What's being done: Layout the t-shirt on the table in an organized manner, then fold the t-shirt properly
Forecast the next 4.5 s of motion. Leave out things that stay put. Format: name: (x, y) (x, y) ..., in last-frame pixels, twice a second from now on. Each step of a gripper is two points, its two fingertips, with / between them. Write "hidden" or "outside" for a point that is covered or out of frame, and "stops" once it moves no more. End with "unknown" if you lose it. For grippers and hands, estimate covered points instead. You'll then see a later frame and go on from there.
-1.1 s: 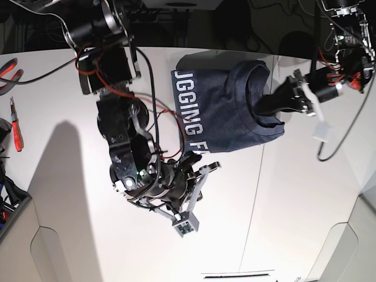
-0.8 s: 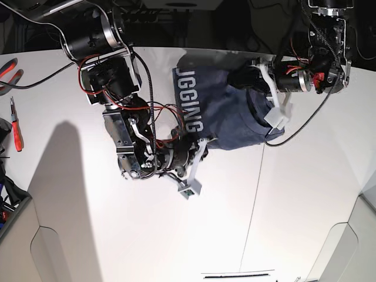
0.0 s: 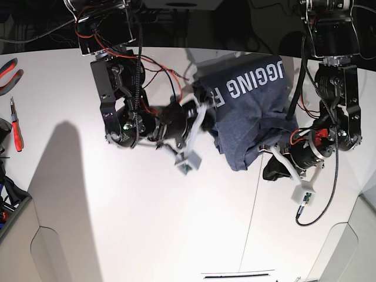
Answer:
navy t-shirt with white lettering: (248, 112) (248, 112) (245, 120) (178, 123) (115, 121) (53, 119) stops
robot's left gripper: (264, 171)/(263, 171) (340, 177)/(339, 177) (352, 167)/(352, 167) (351, 167)/(350, 167) (349, 168)/(348, 168) (339, 185)/(338, 185) outside/(375, 164) (367, 50)/(366, 50) (320, 0)/outside (255, 3)/(254, 3)
robot's right gripper: (207, 130)/(207, 130) (265, 123)/(265, 123) (229, 104)/(229, 104) (118, 112)/(118, 112) (61, 107)/(61, 107) (65, 143)/(65, 143) (65, 137)/(65, 137) (56, 22)/(56, 23) outside outside

